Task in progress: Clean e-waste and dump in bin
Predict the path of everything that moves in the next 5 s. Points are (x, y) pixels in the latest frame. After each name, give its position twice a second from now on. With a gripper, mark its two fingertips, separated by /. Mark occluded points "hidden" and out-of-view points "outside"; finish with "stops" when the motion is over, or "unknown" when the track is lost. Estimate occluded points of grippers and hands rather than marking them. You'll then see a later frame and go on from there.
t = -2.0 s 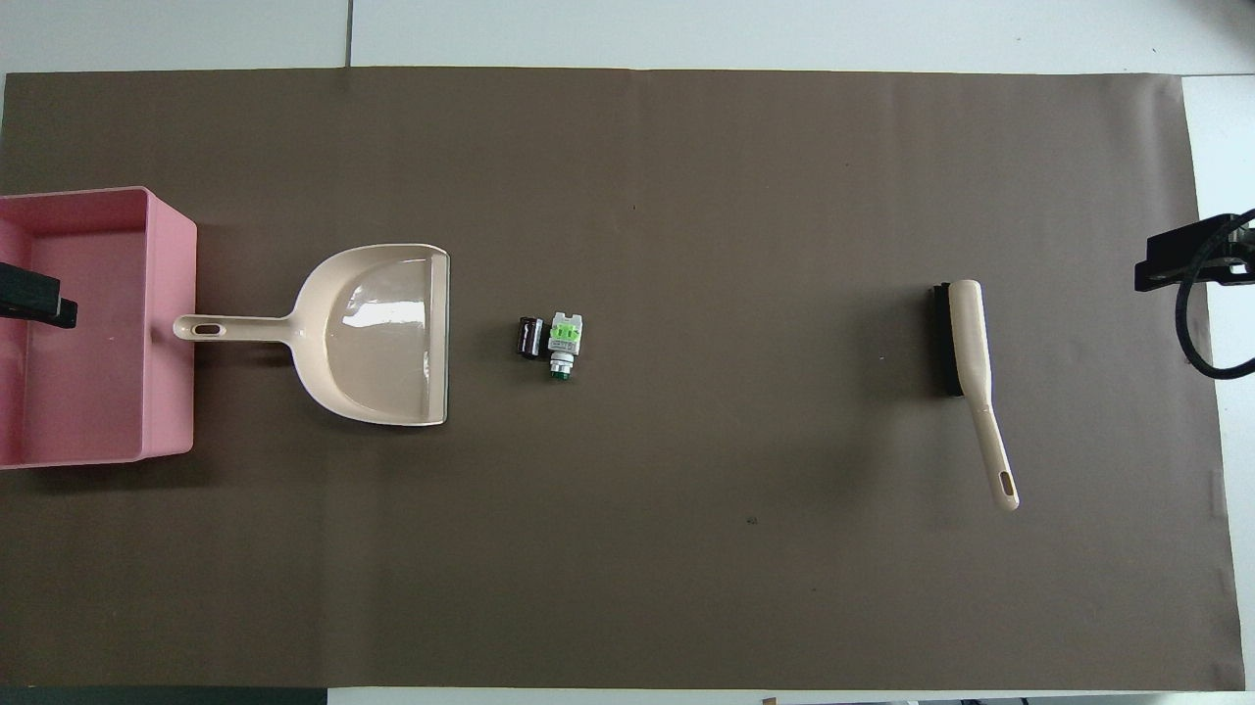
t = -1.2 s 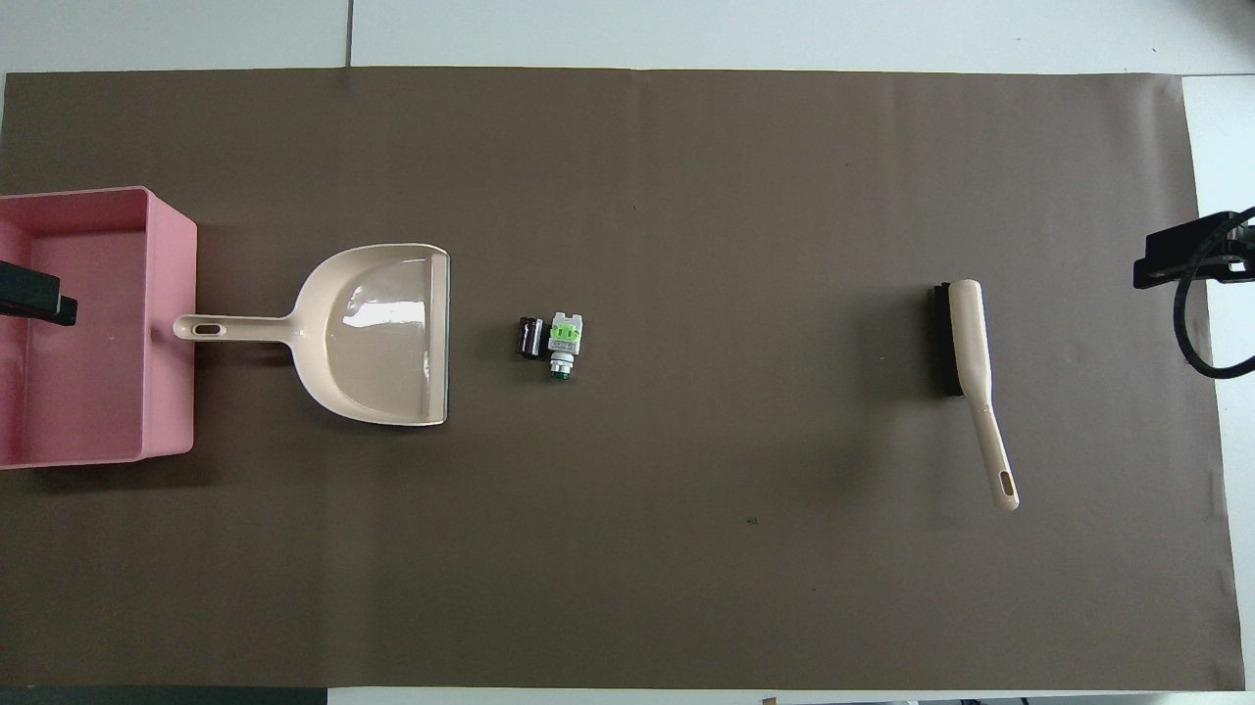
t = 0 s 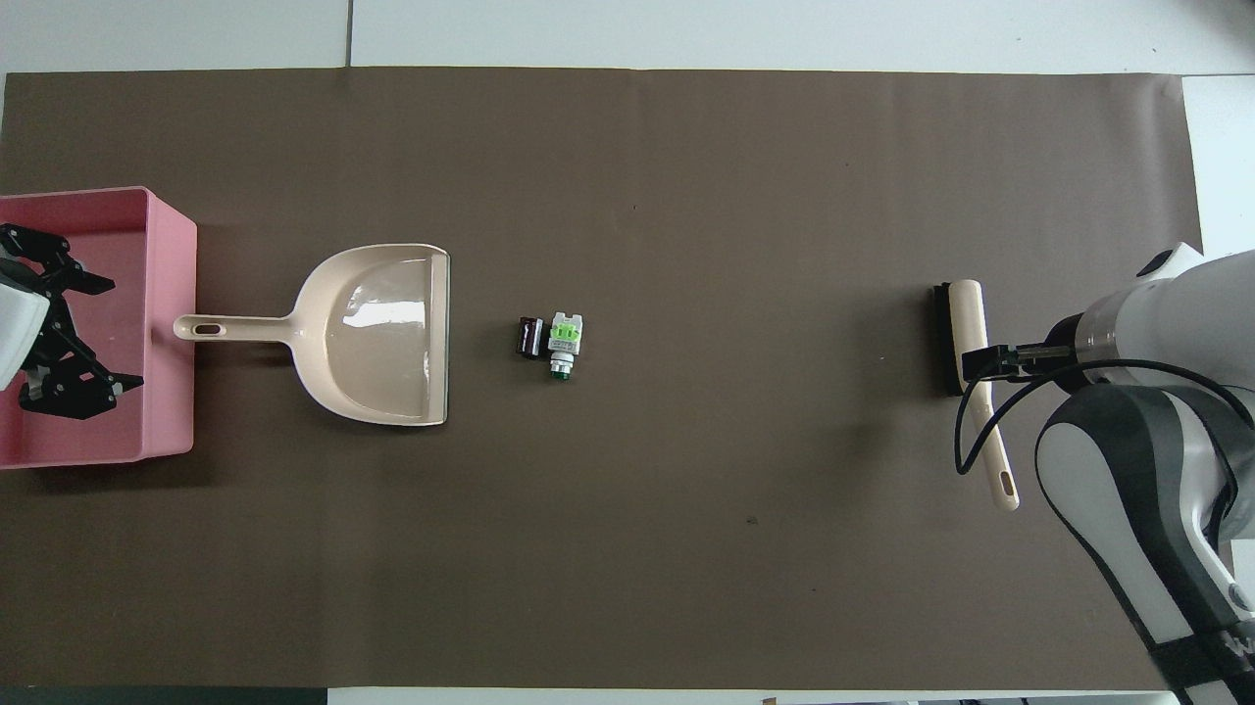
beige dustpan: (341, 333) (341, 333) (341, 333) (341, 333) (341, 329) (352, 326) (382, 334) (394, 341) (403, 351) (412, 360) (412, 360)
beige hand brush: (975, 386) (975, 386) (975, 386) (975, 386) (975, 386) (975, 386) (976, 386) (964, 378) (877, 372) (746, 366) (646, 366)
robot's left gripper: (119, 376)/(90, 286) (212, 371)/(193, 293) (260, 363)/(245, 295) (273, 372)/(265, 306) (272, 347)/(268, 321) (267, 332)/(264, 308) (307, 345)/(306, 319) (319, 348)/(319, 323) (328, 359)/(328, 334) stops
robot's right gripper: (1056, 368)/(973, 369) (1020, 416)/(948, 418) (1016, 435)/(946, 438) (1022, 435)/(955, 439) (1017, 440)/(958, 442) (1007, 443)/(964, 445) (994, 444)/(975, 445) (992, 440)/(972, 441) (899, 429)/(878, 432) (774, 411)/(754, 416) (669, 409)/(649, 413)

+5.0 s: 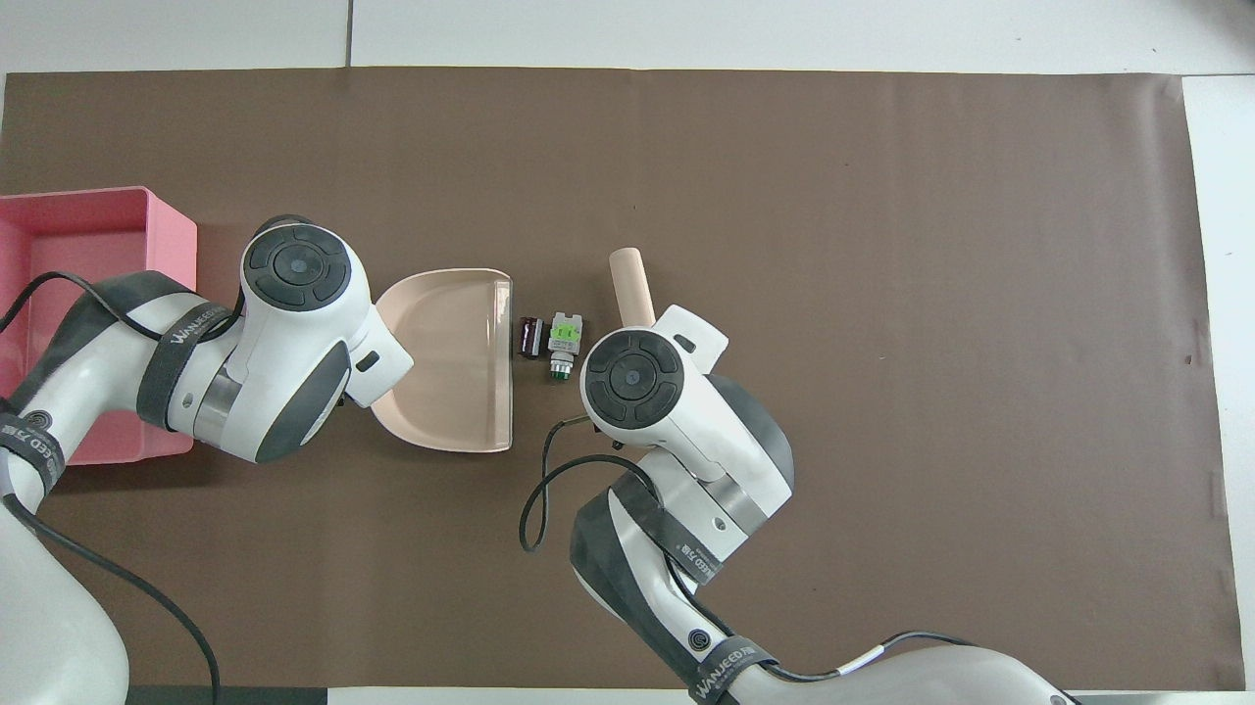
beige dustpan: (412, 360) (412, 360) (411, 360) (403, 359) (389, 358) (381, 359) (384, 360) (380, 350) (357, 339) (227, 327) (71, 328)
beige hand brush: (647, 366) (604, 376) (587, 391) (524, 421) (470, 443) (520, 432) (670, 404) (855, 374) (975, 355) (1008, 363) (1013, 374)
black capacitor: (531, 337) (531, 337) (522, 336) (483, 326) (439, 313) (424, 313) (430, 317) (428, 308) (415, 299) (275, 271) (104, 266)
green and grey push-button switch: (565, 345) (565, 345) (551, 351) (491, 372) (431, 385) (423, 384) (427, 384) (424, 375) (406, 366) (285, 355) (119, 358)
robot's left gripper: (334, 365)/(335, 340) (334, 365)/(335, 341) (334, 366)/(335, 341) (323, 365)/(324, 340) (309, 365)/(309, 340) (306, 367)/(307, 342) (308, 367)/(309, 342) (299, 356)/(300, 331) (291, 348)/(292, 322) (157, 338)/(158, 310) outside
robot's right gripper: (670, 409)/(650, 413) (623, 437)/(603, 442) (623, 436)/(604, 440) (543, 481)/(523, 483) (480, 503)/(459, 505) (497, 509)/(475, 512) (687, 488)/(662, 486) (896, 427)/(873, 427) (1010, 412)/(988, 413) (1028, 417)/(1007, 417) (1031, 432)/(1011, 432)

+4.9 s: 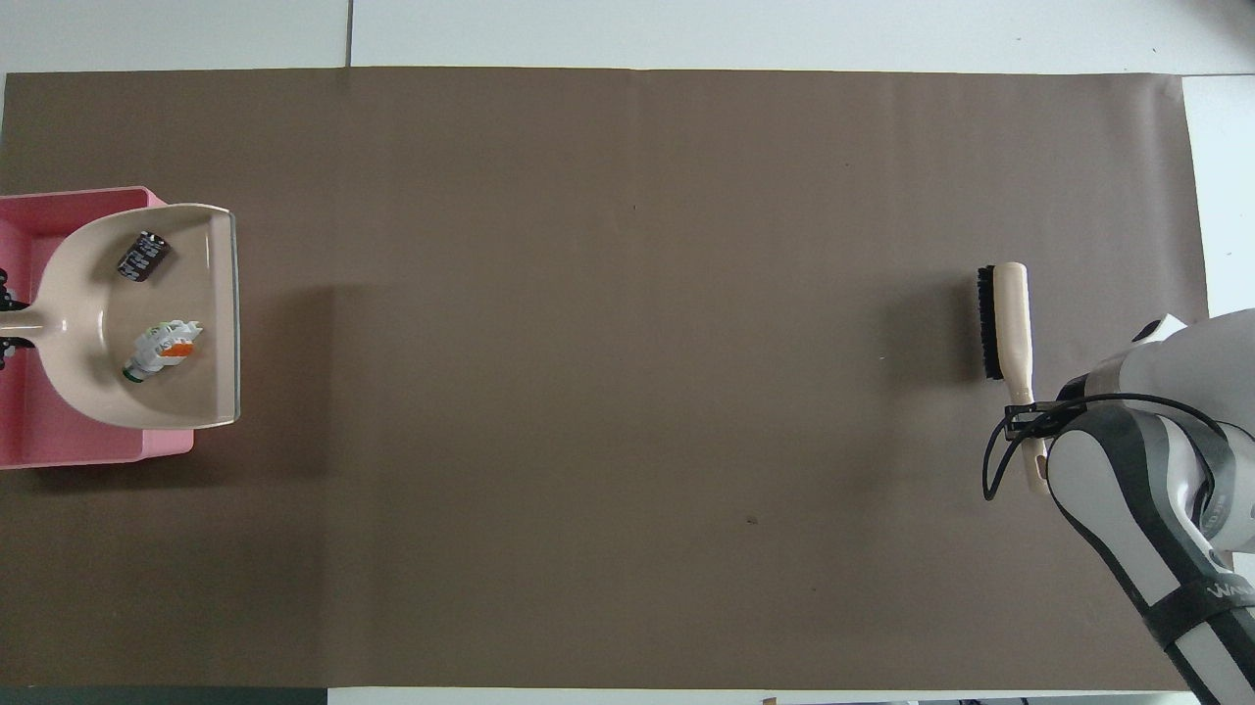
beige dustpan: (98, 319) (8, 350) (0, 367) hidden hidden (48, 344) (268, 358) (390, 376) (411, 385) stops
black capacitor: (143, 255) (12, 294) (2, 366) hidden hidden hidden hidden hidden hidden hidden hidden
green and grey push-button switch: (163, 349) (16, 381) hidden hidden (113, 436) (128, 435) hidden hidden hidden hidden (128, 435)
robot's left gripper: outside outside outside outside outside outside (173, 356)/(176, 328) (329, 378)/(332, 353) (334, 377)/(339, 351) (268, 416)/(252, 342) (228, 411)/(143, 399)
robot's right gripper: (1032, 429)/(1012, 430) (1030, 437)/(1010, 438) (1031, 441)/(1006, 442) (1063, 428)/(991, 434) (1067, 363)/(985, 366) (1138, 324)/(1037, 324) outside/(1144, 325) outside/(1151, 316) outside/(1155, 317) outside/(1141, 296) (1237, 296)/(1119, 290)

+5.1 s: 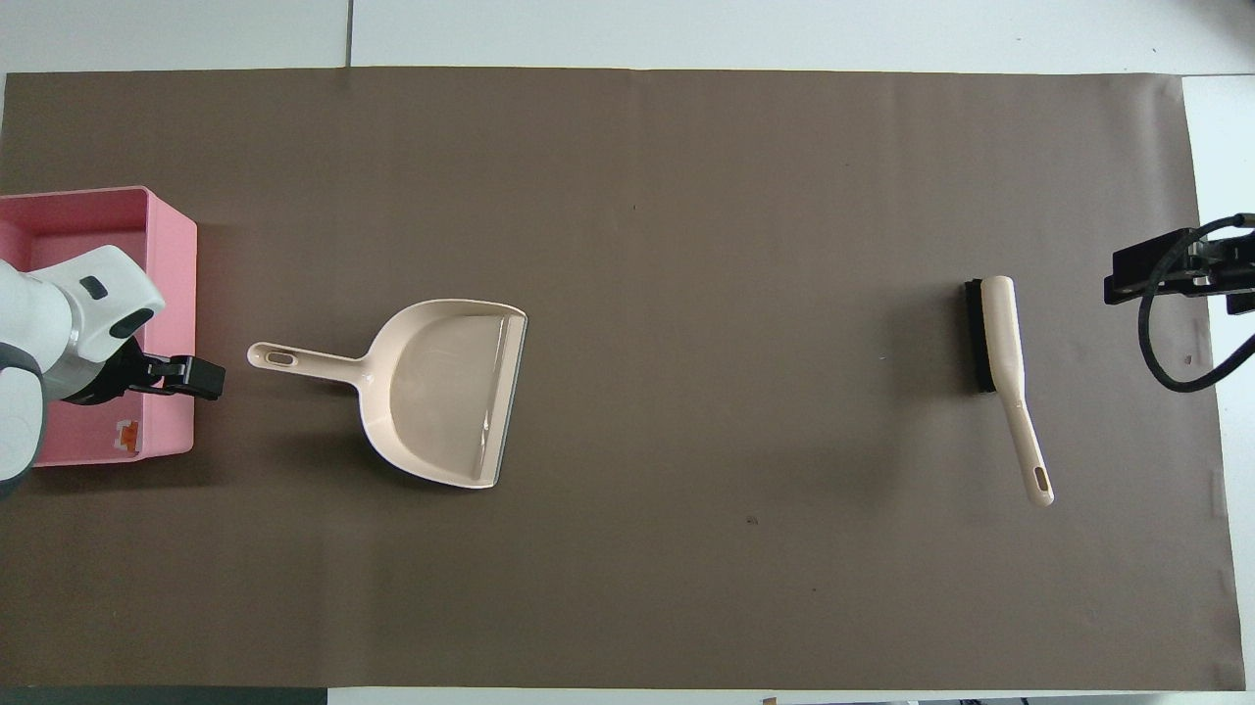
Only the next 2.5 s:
robot's left gripper: (206, 387)/(118, 384) (163, 332)/(67, 335) (56, 301)/outside (19, 305)/outside (10, 309)/outside (24, 314)/outside

